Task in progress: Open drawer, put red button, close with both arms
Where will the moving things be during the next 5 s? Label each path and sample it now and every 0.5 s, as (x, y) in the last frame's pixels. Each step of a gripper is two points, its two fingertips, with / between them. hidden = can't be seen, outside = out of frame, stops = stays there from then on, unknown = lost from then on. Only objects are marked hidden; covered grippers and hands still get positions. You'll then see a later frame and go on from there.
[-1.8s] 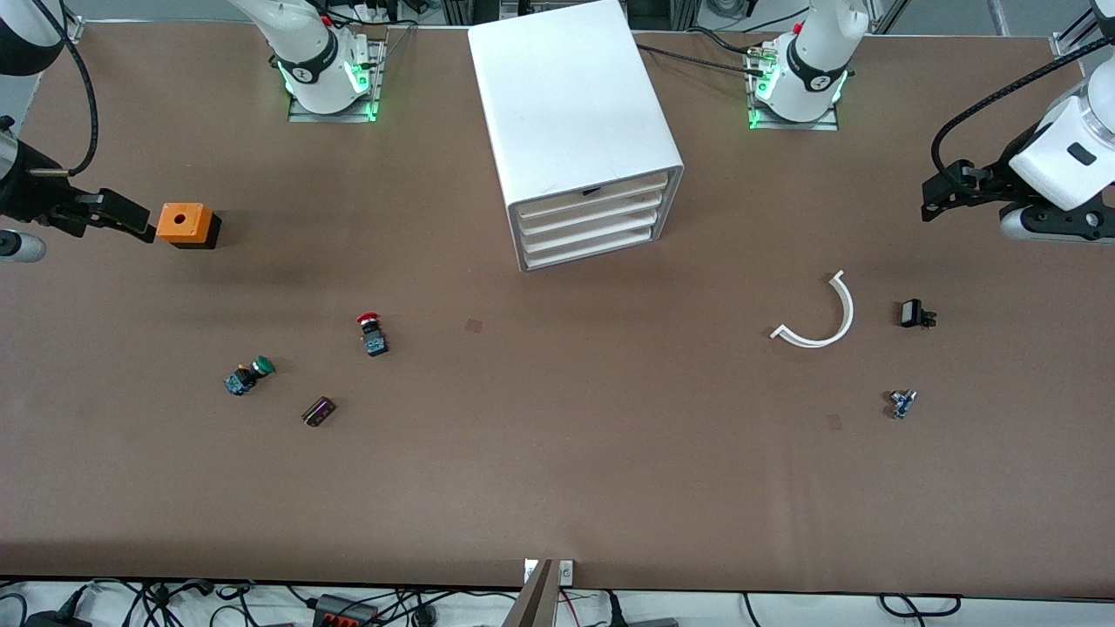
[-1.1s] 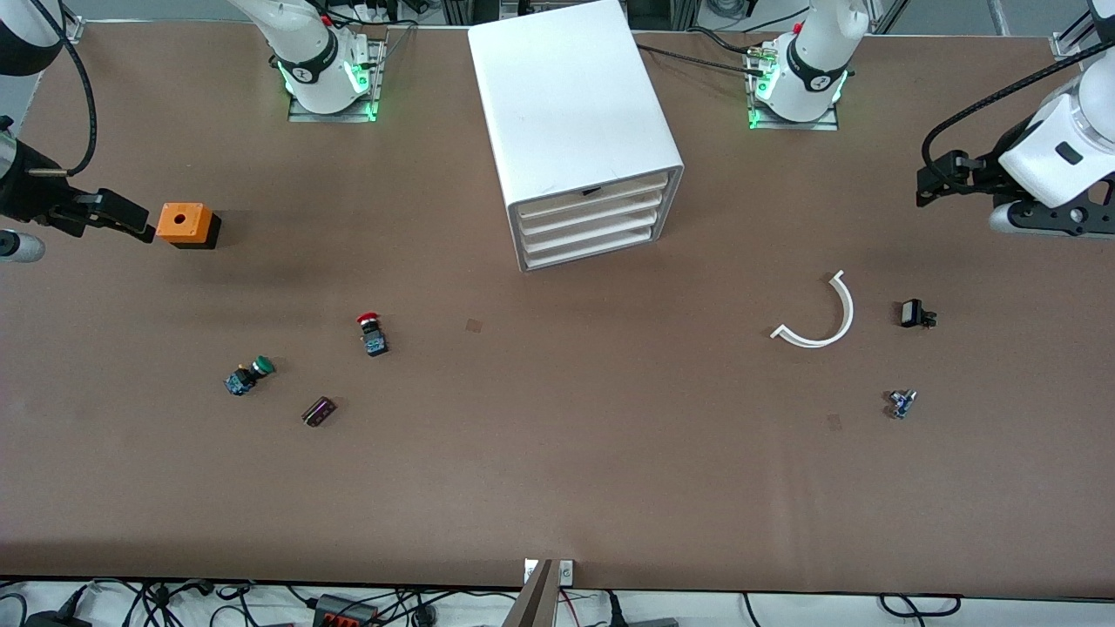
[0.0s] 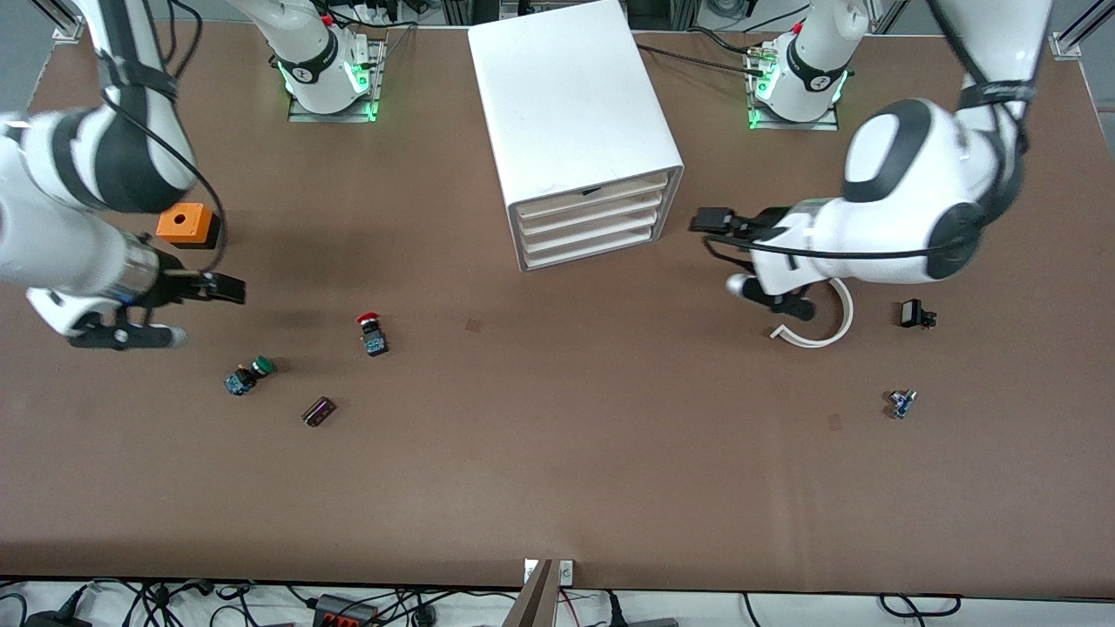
white drawer: (587, 178) (587, 178) (587, 178) (588, 180) (589, 182) (593, 204) (601, 241) stops
robot's left gripper: (690, 226)/(734, 245) (630, 248)/(657, 277) (604, 219)/(626, 244) (598, 211)/(609, 226) (601, 215)/(604, 222) (611, 250)/(615, 256) (631, 283)/(641, 299) (660, 268)/(685, 290) (754, 278)/(804, 294) (820, 319)/(874, 330) (825, 329)/(876, 337)
robot's right gripper: (184, 298)/(241, 299) (278, 337)/(328, 329) (323, 347)/(369, 331) (335, 352)/(378, 334) (343, 349)/(385, 333) (353, 347)/(387, 334) (362, 353)/(380, 345) (366, 386)/(388, 374) (459, 337)/(482, 325) (559, 284)/(581, 273) (585, 270)/(605, 261)

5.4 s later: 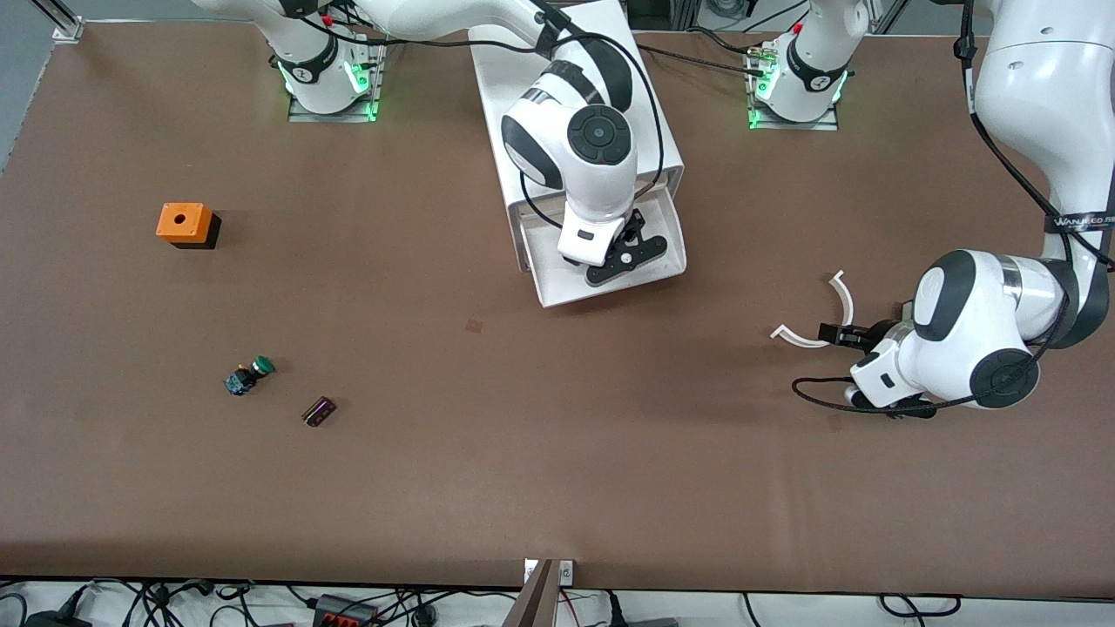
red push button: hidden hidden hidden (603, 251) (603, 251) (603, 251) (600, 243) (593, 217) hidden hidden hidden
white drawer: (601, 242) (601, 242) (601, 242) (601, 242) (601, 242) (601, 242) (599, 235) (593, 205) (589, 184) stops
robot's left gripper: (825, 329)/(875, 337) (825, 329)/(874, 336) (816, 327)/(865, 334) (799, 325)/(848, 332) (745, 324)/(793, 328) (642, 321)/(691, 317) (595, 293)/(642, 285) (582, 256)/(628, 248) (581, 234)/(628, 226) (581, 229)/(628, 221) (618, 258)/(667, 248)
robot's right gripper: (589, 263)/(611, 253) (578, 259)/(626, 240) (479, 317)/(539, 309) (319, 363)/(382, 365) (192, 363)/(258, 364) (60, 305)/(127, 306) (65, 273)/(135, 274) (74, 265)/(143, 265) (74, 247)/(143, 248) stops

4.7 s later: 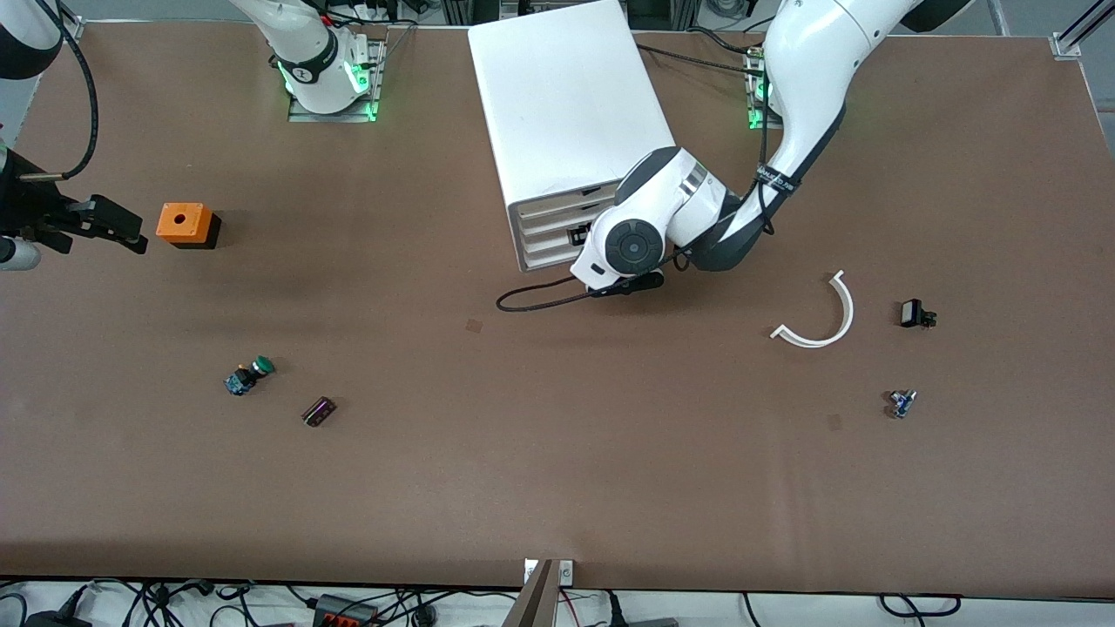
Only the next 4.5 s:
robot's left gripper: (584, 229)/(630, 221) (649, 272)/(701, 262) (753, 298)/(811, 300) (846, 261)/(912, 275) (920, 231)/(991, 246) (935, 240)/(1008, 252) stops
robot's right gripper: (71, 247)/(141, 248) (71, 247)/(140, 248) (75, 241)/(144, 242) (69, 234)/(139, 235) (75, 221)/(144, 221) (82, 231)/(151, 231) (73, 225)/(144, 225) (78, 208)/(148, 208) stops

